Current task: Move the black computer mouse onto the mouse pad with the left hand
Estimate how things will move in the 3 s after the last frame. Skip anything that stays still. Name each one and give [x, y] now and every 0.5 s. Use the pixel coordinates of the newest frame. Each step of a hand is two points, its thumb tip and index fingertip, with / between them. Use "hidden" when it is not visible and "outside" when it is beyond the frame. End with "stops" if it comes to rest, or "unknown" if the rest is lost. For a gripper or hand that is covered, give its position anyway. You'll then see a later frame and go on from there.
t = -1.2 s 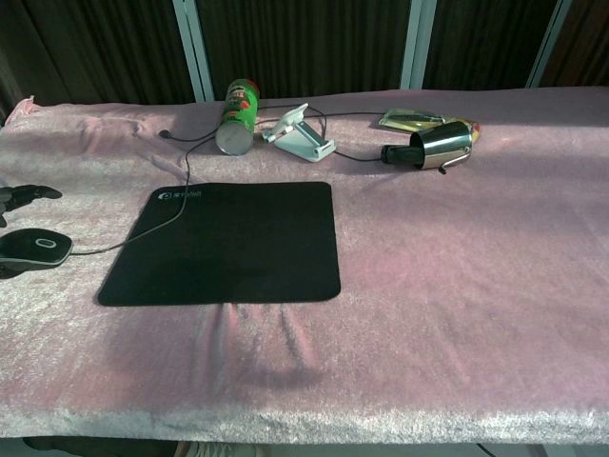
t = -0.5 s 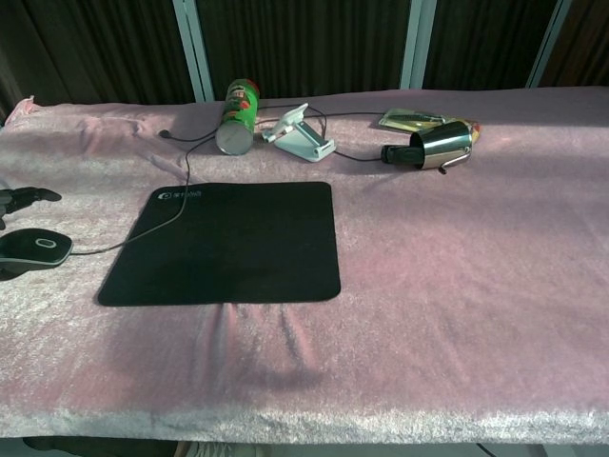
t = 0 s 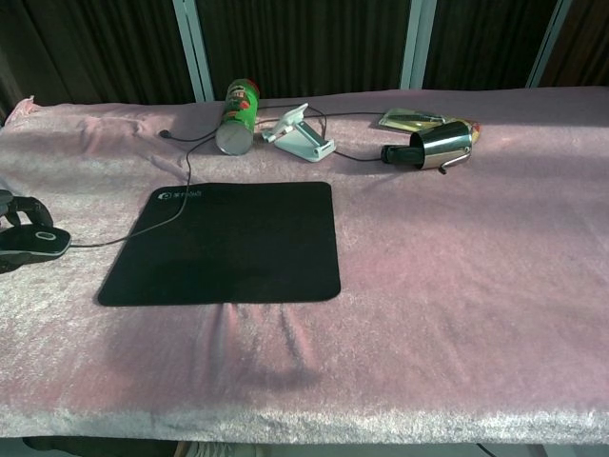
black computer mouse: [29, 244] [98, 236] [176, 237] [217, 248] stops
left robot hand: [19, 266]/[50, 228] [94, 256]/[120, 220] [178, 258]/[202, 215] [202, 279]/[231, 212] [104, 268]/[134, 186] [0, 233]/[20, 159] outside

